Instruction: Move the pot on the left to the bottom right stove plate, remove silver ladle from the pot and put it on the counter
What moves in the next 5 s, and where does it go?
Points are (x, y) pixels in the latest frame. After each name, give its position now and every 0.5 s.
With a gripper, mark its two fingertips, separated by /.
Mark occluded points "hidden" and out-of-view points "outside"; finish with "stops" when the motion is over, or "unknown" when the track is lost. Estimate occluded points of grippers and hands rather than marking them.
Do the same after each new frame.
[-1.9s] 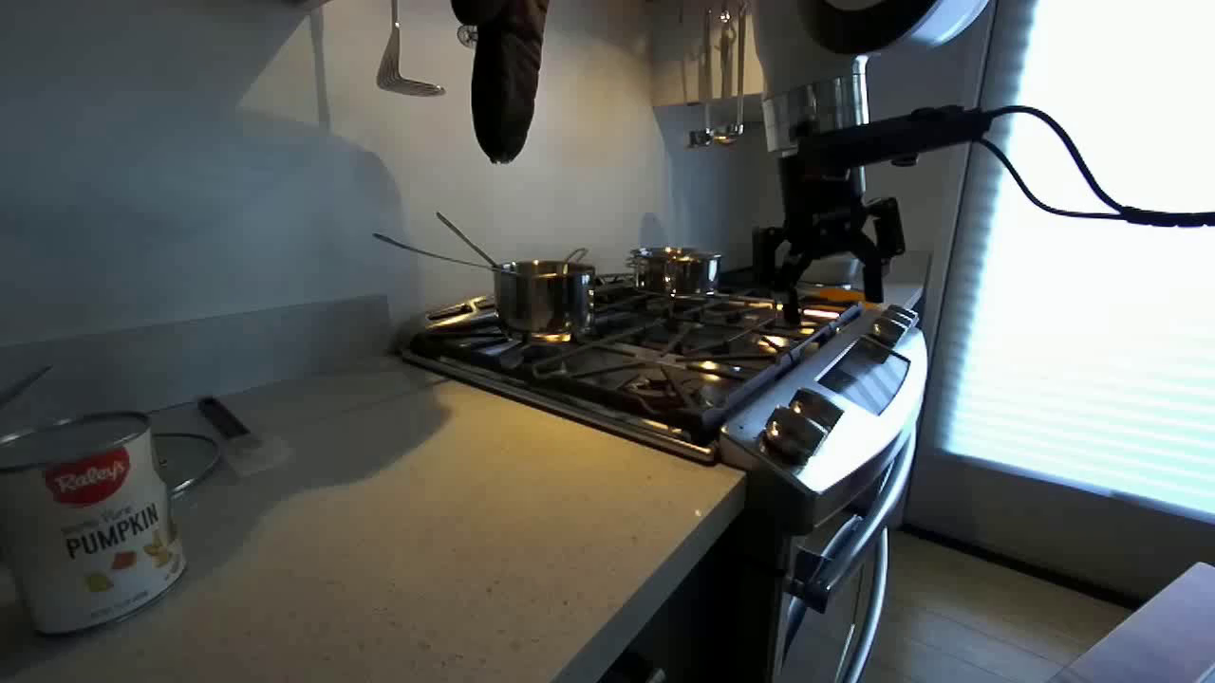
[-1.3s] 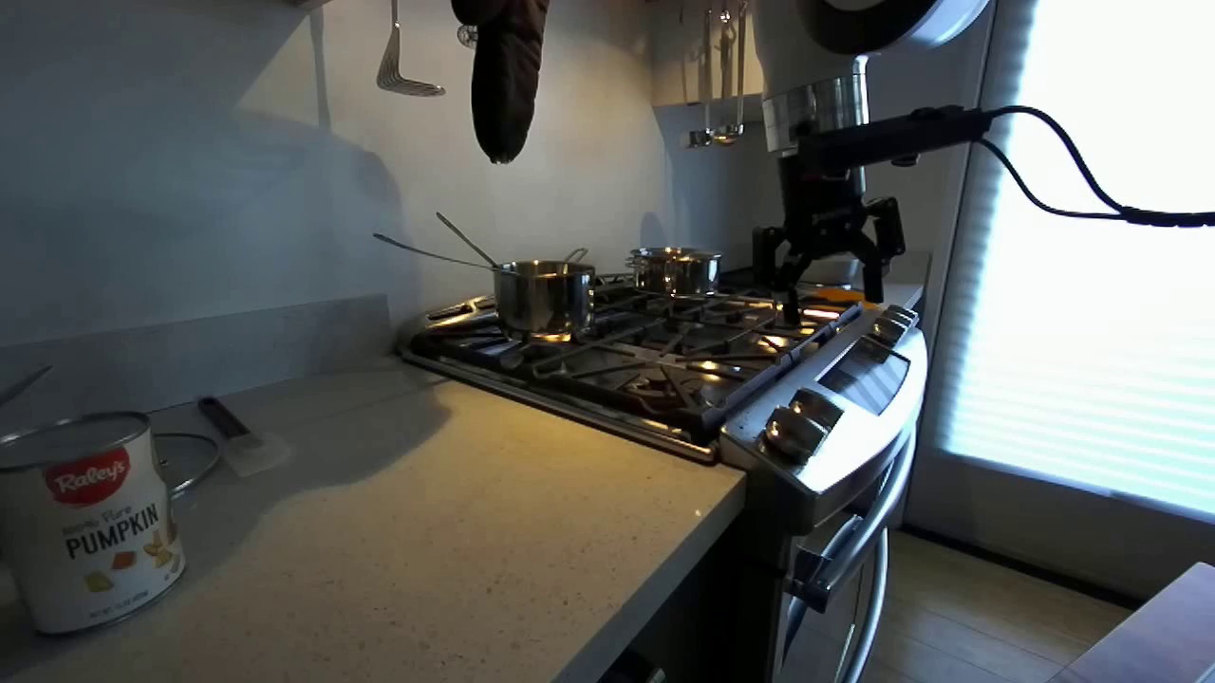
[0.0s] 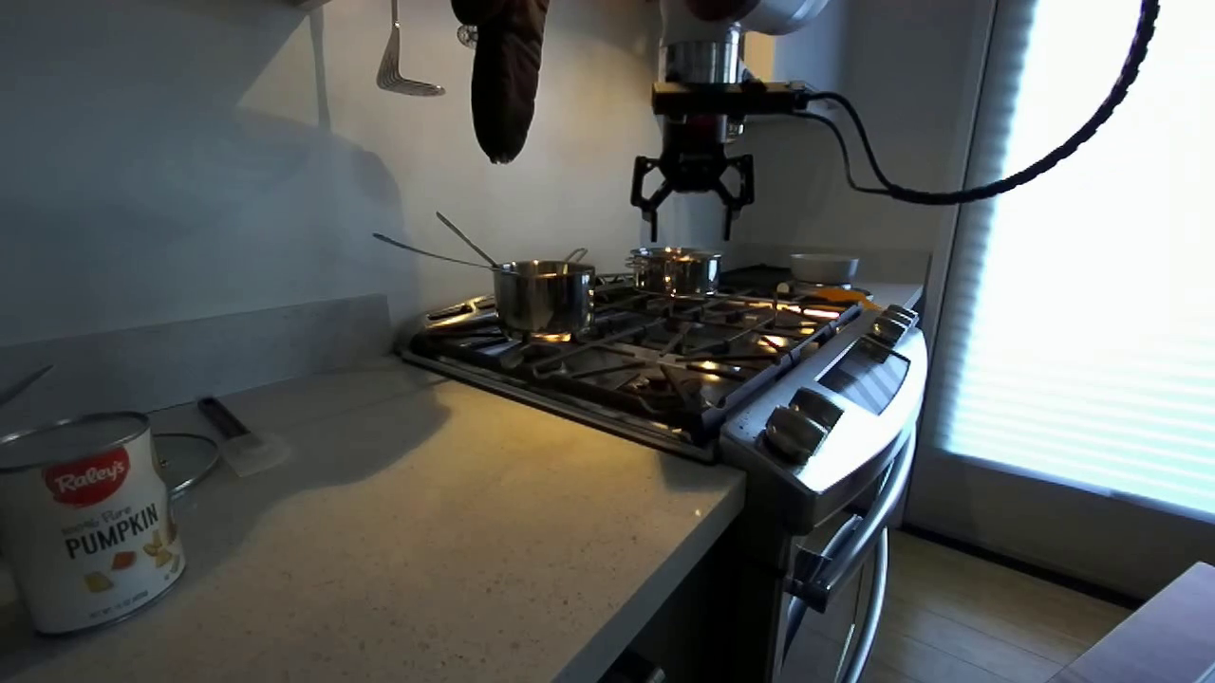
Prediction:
silver pronged ladle: (478, 268) (478, 268) (478, 268) (478, 268) (478, 268) (478, 268) (478, 268) (478, 268) (480, 269) (488, 272) (510, 267)
gripper: (723, 241)/(657, 243) (657, 235)/(598, 228) (649, 236)/(591, 229) (649, 234)/(590, 227) (635, 244)/(579, 234) (624, 268)/(570, 257) (608, 286)/(581, 281) (603, 292)/(583, 288) (595, 293)/(591, 292) (596, 293)/(593, 292) (611, 292)/(607, 291)

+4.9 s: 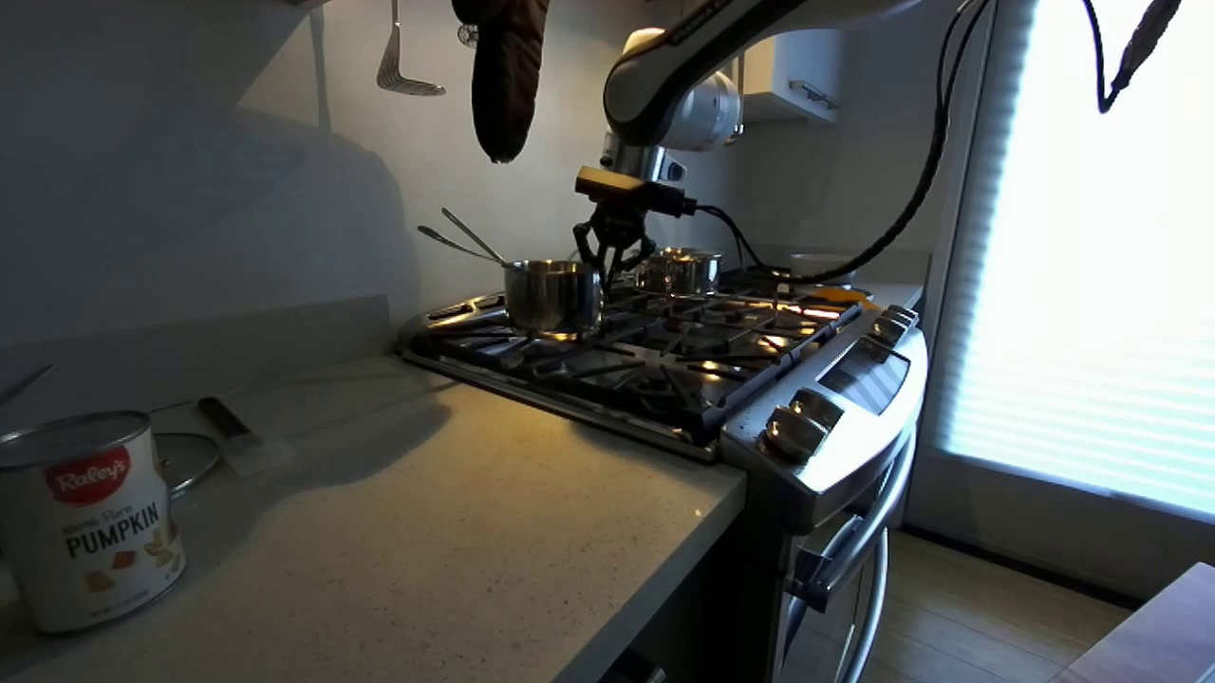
steel pot with long handle: (552, 296) (576, 294) (620, 283) (667, 270) (725, 259) (770, 256) (801, 256) (791, 258) (788, 266) (788, 275) (788, 277)
silver pronged ladle: (503, 268) (528, 264) (575, 251) (625, 238) (684, 229) (732, 227) (765, 226) (758, 229) (754, 238) (754, 247) (754, 250)
gripper: (606, 292)/(602, 291) (629, 290)/(625, 289) (662, 277)/(658, 276) (720, 268)/(716, 267) (777, 257)/(774, 256) (825, 255)/(821, 254) (852, 255)/(848, 254) (838, 256)/(834, 255) (831, 265)/(827, 264) (831, 276)/(828, 275) (831, 278)/(828, 276)

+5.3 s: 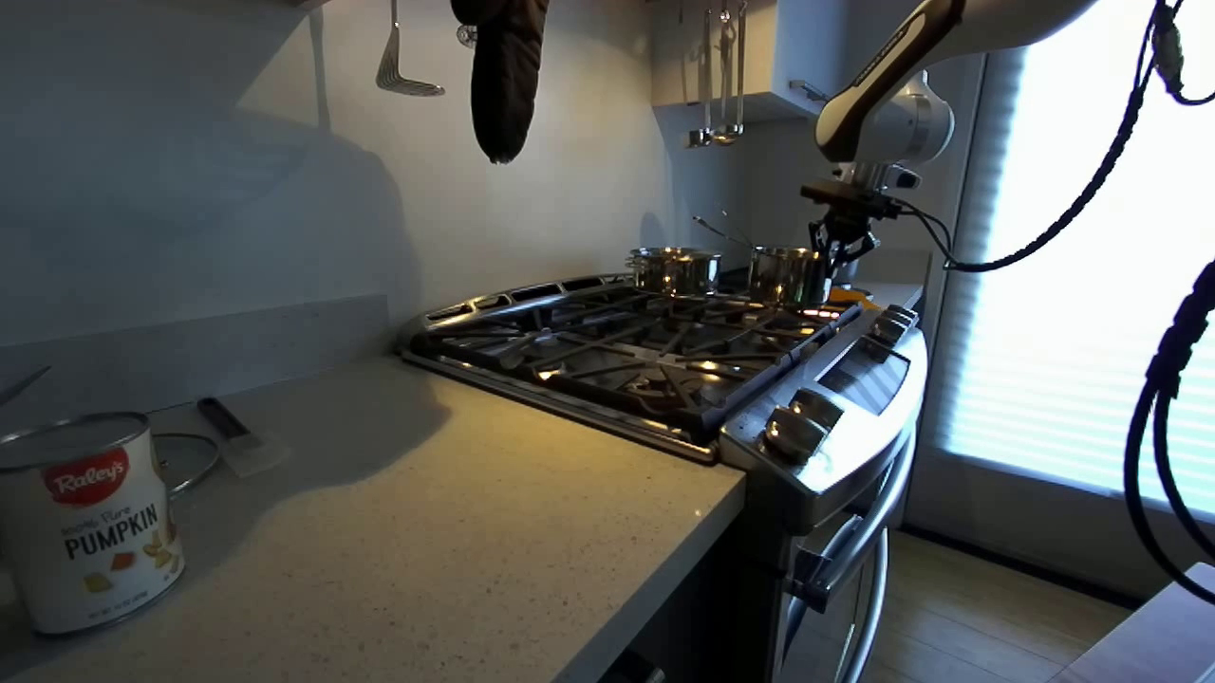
silver pronged ladle: (754, 250) (751, 256) (750, 256) (752, 254) (752, 254) (752, 254) (752, 254) (752, 254) (752, 253) (752, 247) (742, 220)
gripper: (831, 277)/(828, 276) (830, 274)/(823, 271) (836, 255)/(806, 242) (812, 232)/(775, 212) (763, 224)/(728, 201) (754, 249)/(720, 228) (751, 262)/(719, 243) (741, 264)/(725, 254) (735, 258)/(729, 255) (732, 248)/(730, 247) (724, 225)/(722, 224)

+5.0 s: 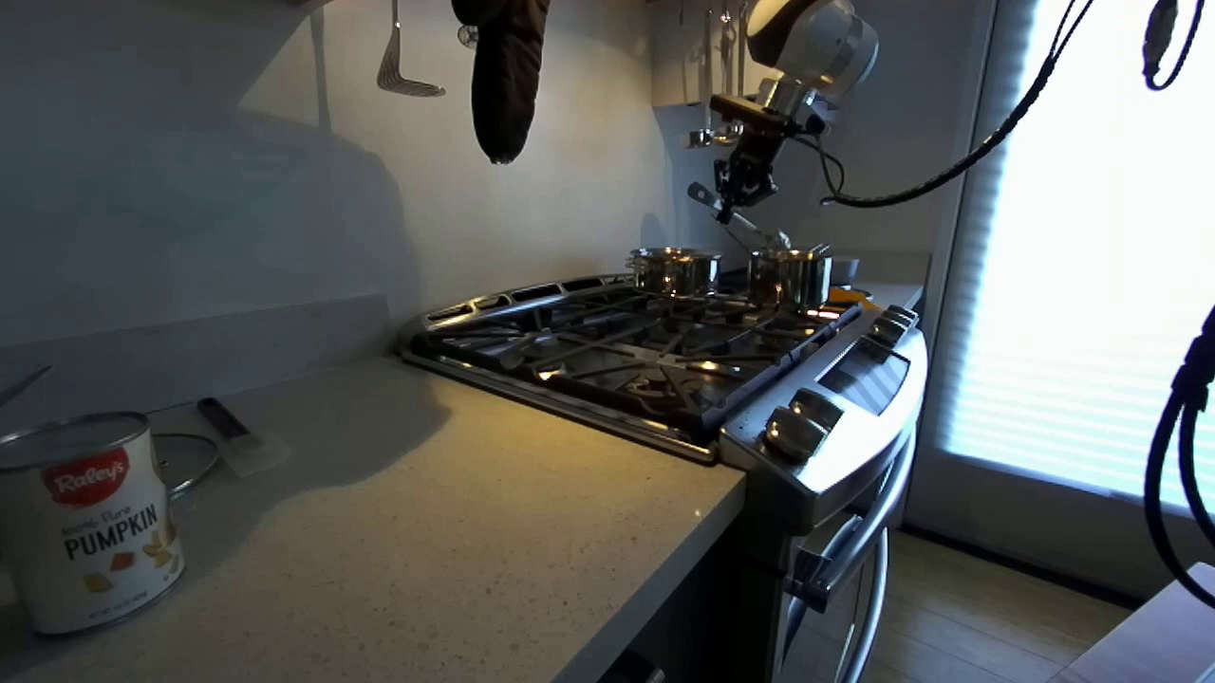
silver pronged ladle: (742, 220) (692, 185) (596, 198) (543, 213) (520, 228) (480, 281) (448, 343) (466, 389) (484, 434) (478, 454) (471, 473)
gripper: (724, 225)/(722, 224) (678, 191)/(676, 190) (584, 204)/(581, 203) (527, 234)/(524, 233) (519, 235)/(516, 233) (477, 294)/(474, 291) (455, 368)/(452, 366) (475, 438)/(472, 436) (492, 469)/(490, 467) (500, 473)/(482, 456) (524, 474)/(480, 428)

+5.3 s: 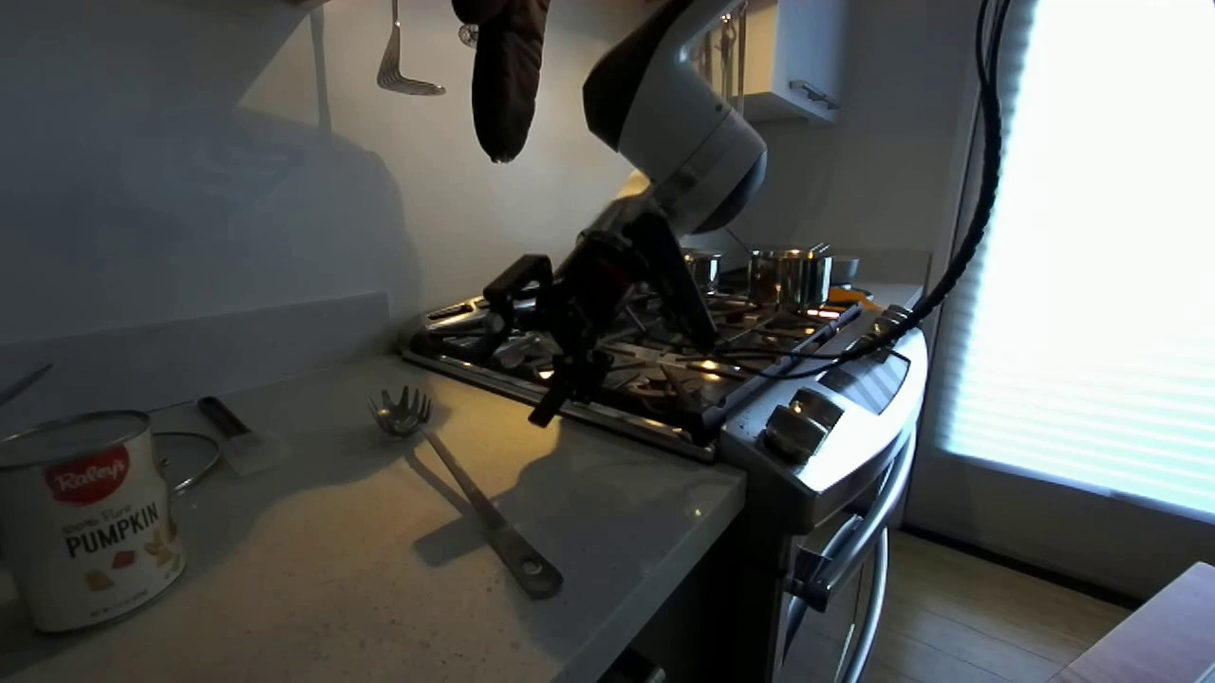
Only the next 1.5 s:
gripper: (535, 430)/(480, 373) (587, 304)/(503, 238) (709, 210)/(622, 169) (783, 159)/(711, 157)

